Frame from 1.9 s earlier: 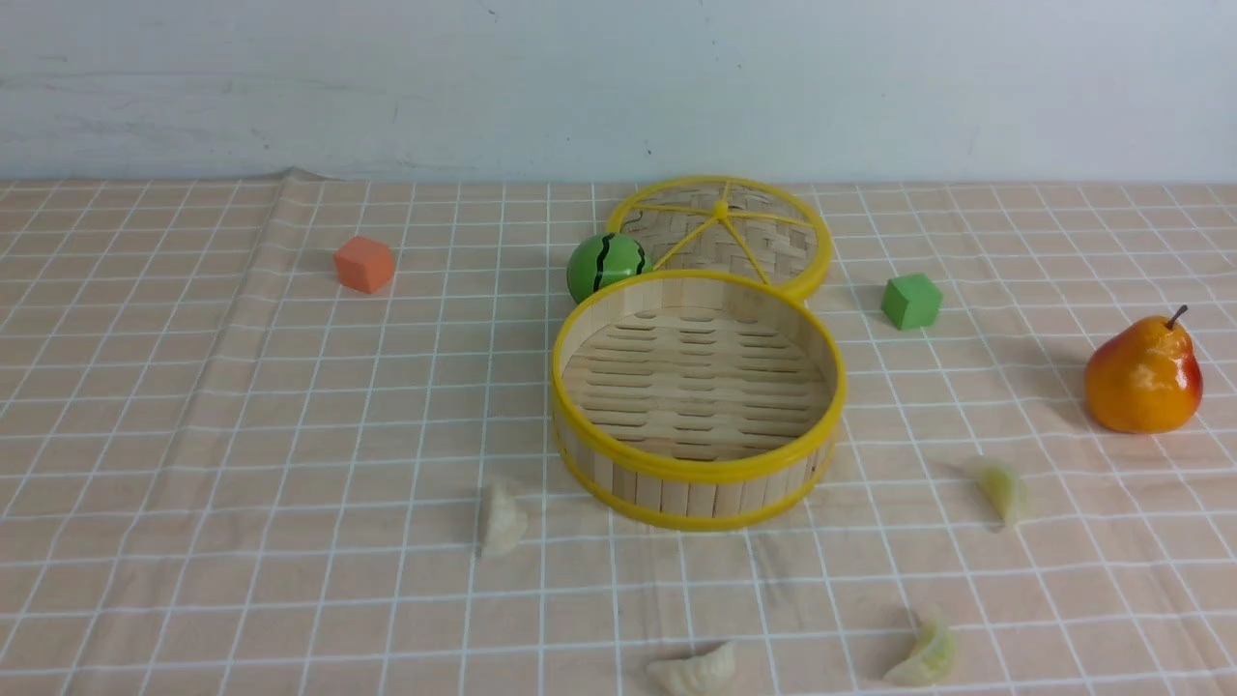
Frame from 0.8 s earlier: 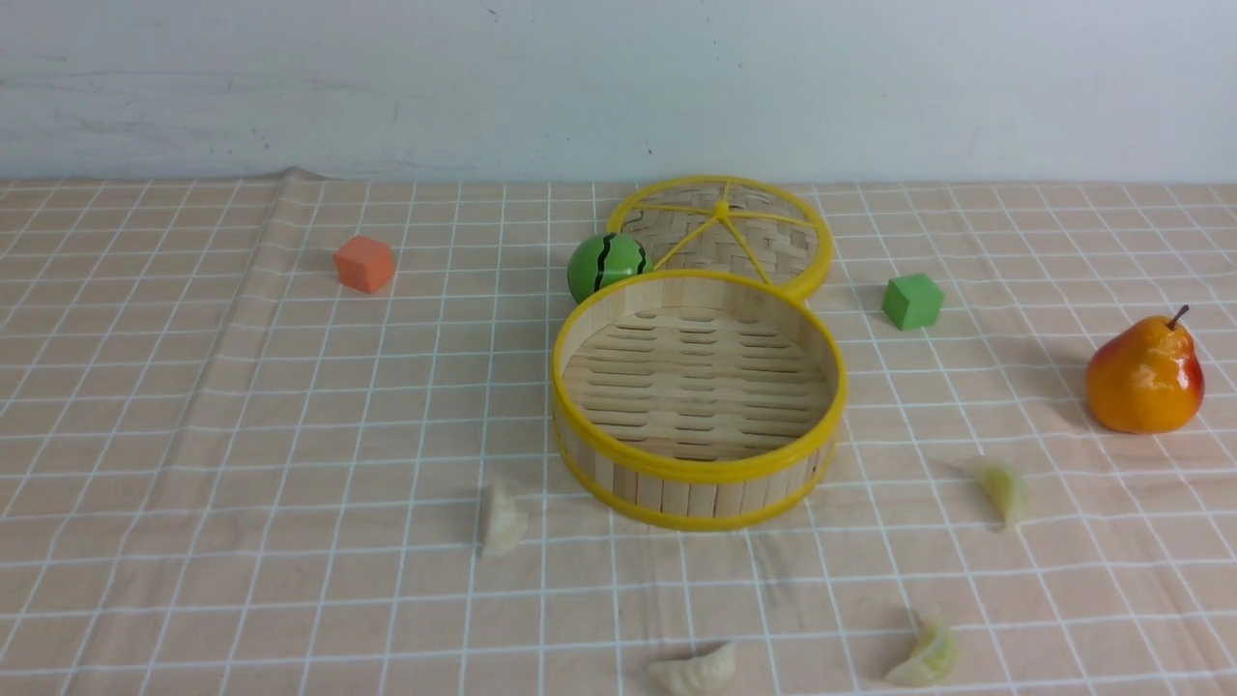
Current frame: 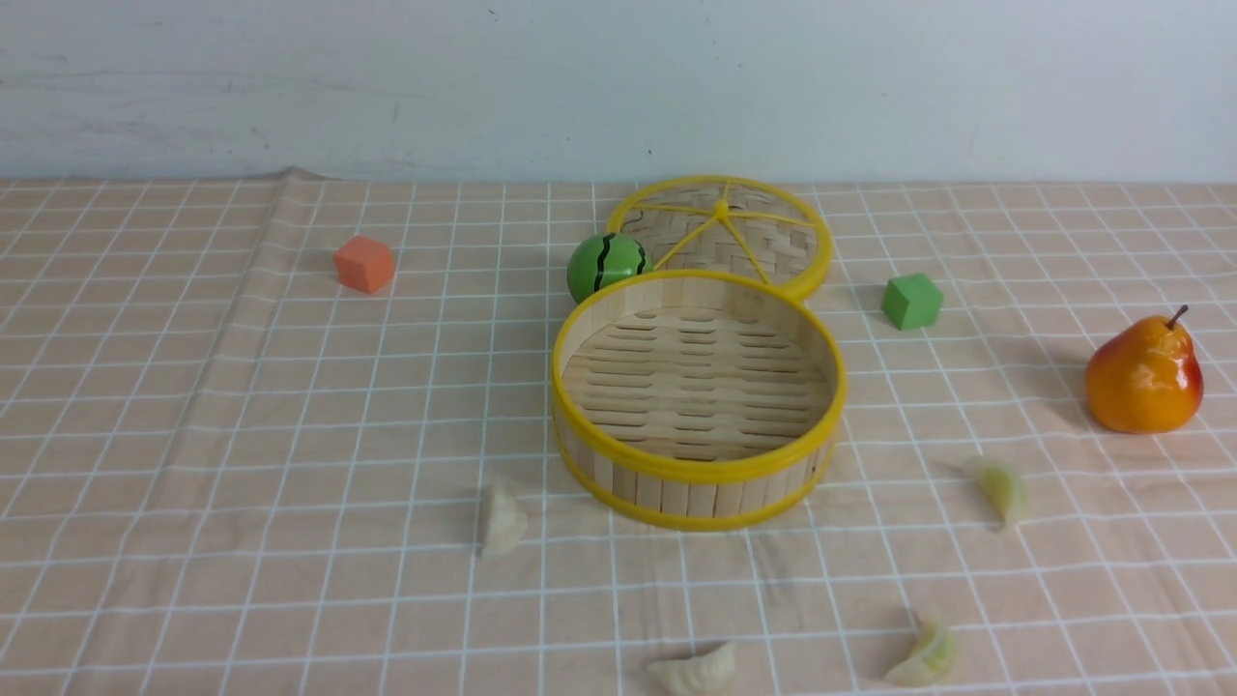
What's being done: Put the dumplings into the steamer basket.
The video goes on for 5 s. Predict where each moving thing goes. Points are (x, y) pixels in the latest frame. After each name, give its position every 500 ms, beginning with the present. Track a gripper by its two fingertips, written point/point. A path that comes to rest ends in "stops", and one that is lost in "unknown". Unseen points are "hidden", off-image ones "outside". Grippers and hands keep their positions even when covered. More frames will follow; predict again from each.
white dumpling: (502, 518) (502, 518) (502, 518) (502, 518) (502, 518) (542, 466) (608, 380) (628, 360) (636, 371) hidden hidden
white dumpling: (694, 669) (694, 669) (694, 669) (694, 669) (694, 669) (694, 669) (694, 669) (694, 669) (694, 669) (694, 669) (706, 630)
robot's left gripper: outside outside/(90, 671) (76, 542)/(76, 542) (281, 492)/(292, 494) (445, 502)/(530, 512) (484, 499)/(520, 502) (618, 311)/(653, 307) (622, 348)/(656, 350) (618, 280)/(690, 295) (693, 536)/(749, 598) (681, 648)/outside
robot's right gripper: outside outside outside outside outside outside outside (1111, 681)/(1118, 675) (1107, 668)/(1115, 662) (1228, 594)/outside outside

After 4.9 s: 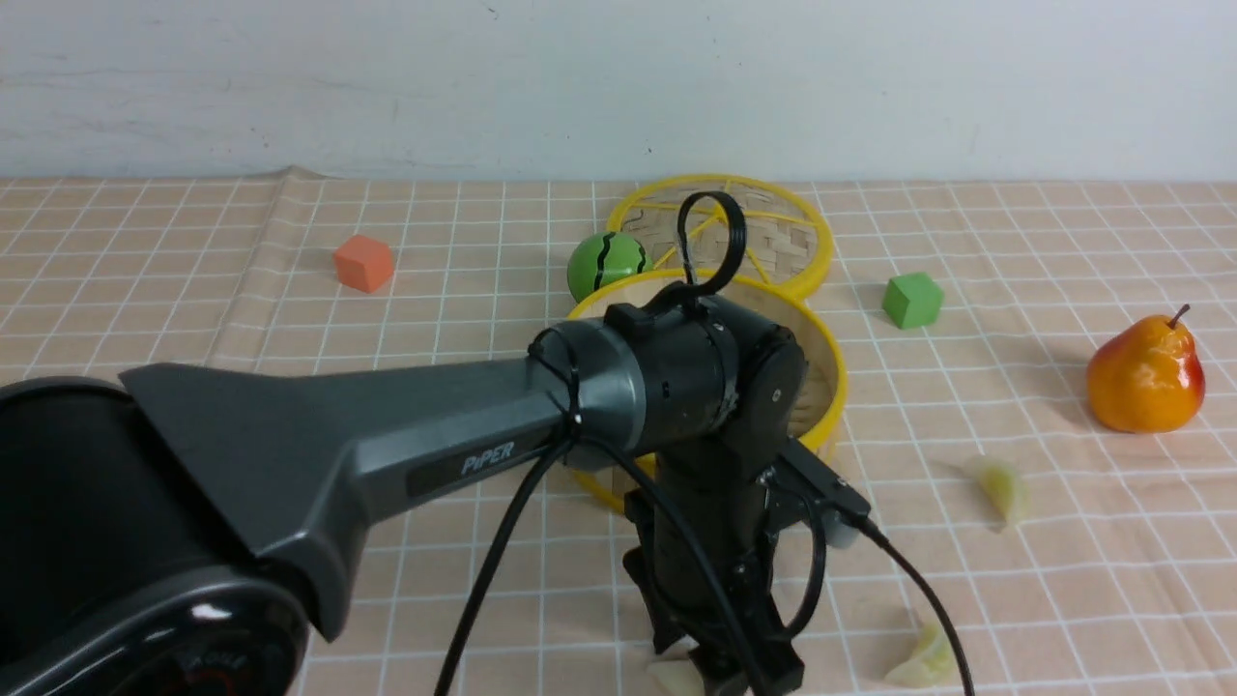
white dumpling: (694, 669) (755, 475) (735, 387) stops
pale green dumpling: (926, 653) (926, 653) (926, 653) (926, 653) (926, 653) (935, 661) (845, 456) (765, 443) (685, 430) (669, 427) (669, 427)
pale green dumpling: (999, 491) (999, 491) (999, 491) (999, 491) (999, 491) hidden (999, 491) (999, 491) (999, 491) (999, 491) (929, 395)
robot's left gripper: (680, 640)/outside (721, 577)/(744, 600) (745, 374)/(772, 383) (694, 360)/(752, 372) (631, 47)/(655, 50) outside (486, 18)/(486, 18) (456, 5)/(456, 5) (452, 3)/(452, 3) stops
robot's right gripper: outside outside (1235, 597)/outside (1216, 667)/(1230, 658) (991, 646)/(1042, 633) (893, 661)/(966, 655) (822, 468)/(853, 458) (679, 422)/(706, 414) (719, 392)/(784, 362) (979, 466)/(1043, 458) (983, 490)/(1017, 485)

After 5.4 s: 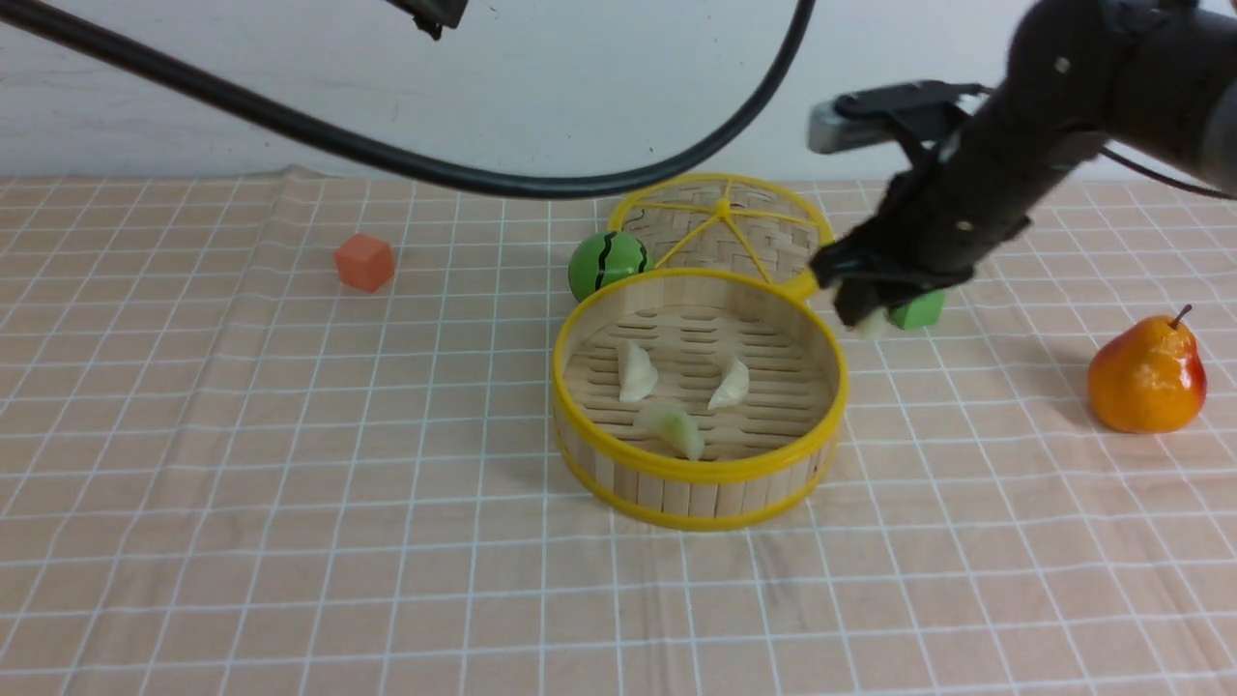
pale green dumpling: (870, 313) (784, 328) (698, 342) (686, 346) stops
robot's right gripper: (840, 315)/(868, 306) (688, 324)/(714, 317) (682, 317)/(739, 300) (826, 22)/(827, 22) (1025, 21)/(1026, 20) outside outside outside outside outside outside

